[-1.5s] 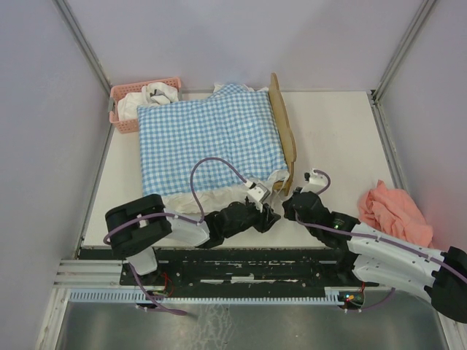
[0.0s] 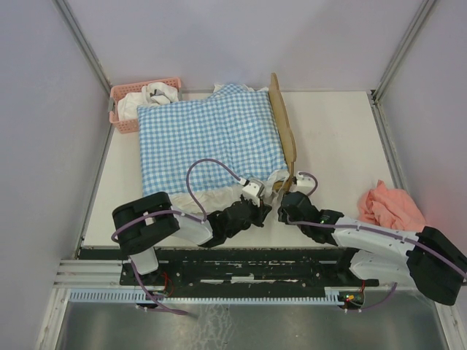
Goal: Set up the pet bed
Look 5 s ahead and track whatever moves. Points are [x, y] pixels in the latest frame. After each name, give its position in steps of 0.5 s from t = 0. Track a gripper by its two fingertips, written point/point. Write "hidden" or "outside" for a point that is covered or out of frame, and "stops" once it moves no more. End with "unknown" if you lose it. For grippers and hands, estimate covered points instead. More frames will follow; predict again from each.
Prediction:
robot's right gripper: [279, 210]/[286, 211] [274, 212]/[283, 212] [292, 204]/[292, 204] [296, 201]/[296, 201] [297, 192]/[297, 192] [294, 189]/[294, 189] [294, 210]/[296, 211] [285, 189]/[296, 185] [299, 205]/[299, 191] [297, 214]/[290, 204] [289, 215]/[281, 207]

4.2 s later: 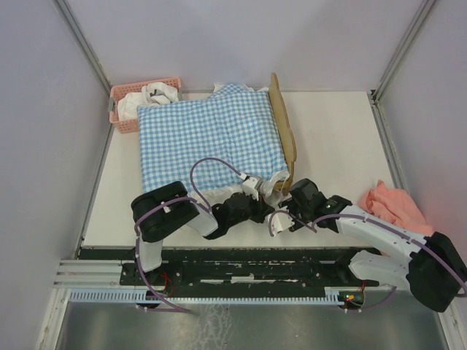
robot's left gripper: [274, 208]/[274, 208] [271, 207]/[271, 207] [270, 207]/[270, 207] [269, 207]/[269, 207] [269, 207]/[269, 207] [267, 207]/[267, 207] [268, 207]/[268, 207] [268, 206]/[268, 206] [269, 205]/[269, 205] [267, 212]/[267, 212] [265, 213]/[265, 213]
robot's right gripper: [299, 212]/[294, 200] [294, 213]/[286, 204] [284, 217]/[276, 210] [289, 215]/[282, 210] [291, 216]/[283, 211] [285, 212]/[284, 212] [273, 202]/[273, 202] [282, 195]/[282, 195] [300, 188]/[300, 188] [296, 187]/[296, 187] [290, 194]/[290, 194]

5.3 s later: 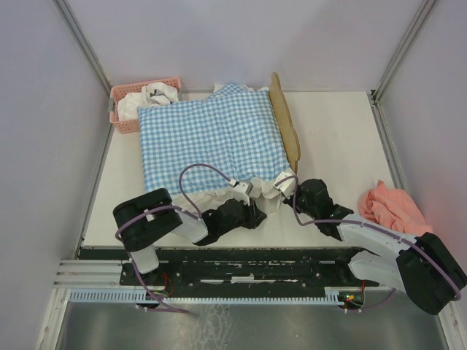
robot's left gripper: [262, 213]/[266, 214] [263, 193]/[271, 196] [269, 186]/[273, 187] [269, 177]/[269, 177] [265, 178]/[265, 178] [264, 177]/[264, 177] [262, 178]/[262, 178] [262, 178]/[262, 178] [262, 177]/[262, 177] [260, 176]/[260, 176] [255, 177]/[257, 177]
robot's right gripper: [289, 194]/[289, 194] [287, 192]/[287, 192] [288, 190]/[288, 190] [288, 188]/[288, 188] [290, 187]/[290, 187] [288, 187]/[288, 187] [287, 191]/[287, 191] [287, 186]/[287, 186] [285, 184]/[285, 184] [280, 182]/[280, 182] [276, 183]/[276, 183]

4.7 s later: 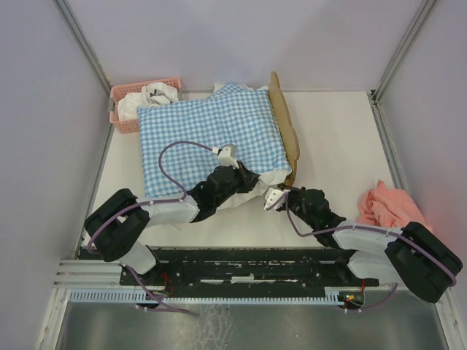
robot's left gripper: [258, 175]/[258, 175] [249, 176]/[252, 176] [271, 197]/[274, 198] [272, 183]/[274, 184] [274, 181]/[277, 182] [278, 181]/[278, 181] [277, 183]/[277, 183] [280, 183]/[280, 183] [279, 183]/[280, 184] [270, 181]/[272, 182] [268, 185]/[272, 184]

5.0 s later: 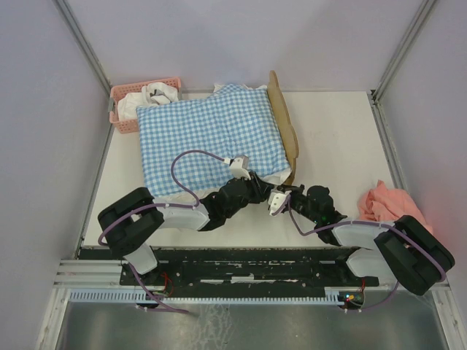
robot's left gripper: [268, 185]/[273, 185] [266, 182]/[269, 181] [268, 178]/[271, 176] [271, 181]/[274, 179] [271, 180]/[274, 178] [272, 182]/[273, 182] [271, 182]/[271, 182] [271, 182]/[271, 182] [274, 179]/[274, 179] stops
robot's right gripper: [275, 184]/[275, 184] [274, 184]/[274, 184] [274, 184]/[274, 184] [274, 185]/[274, 185] [274, 185]/[274, 185] [274, 185]/[274, 185] [276, 187]/[277, 185] [295, 188]/[299, 184] [290, 194]/[295, 194] [270, 199]/[276, 197] [271, 196]/[277, 194]

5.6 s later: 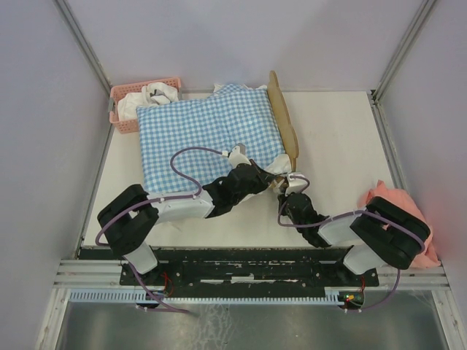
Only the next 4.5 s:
robot's left gripper: [273, 175]/[273, 175] [273, 163]/[273, 163] [263, 158]/[263, 158] [244, 161]/[244, 161] [229, 172]/[229, 172] [227, 175]/[227, 175] [250, 202]/[250, 202] [255, 209]/[261, 211] [241, 201]/[253, 203] [228, 195]/[247, 199]
robot's right gripper: [279, 195]/[279, 195] [287, 189]/[287, 189] [292, 188]/[292, 188] [295, 186]/[295, 186] [298, 187]/[298, 187] [300, 187]/[300, 187] [289, 188]/[289, 188] [298, 190]/[306, 190] [294, 186]/[304, 187] [285, 178]/[296, 184]

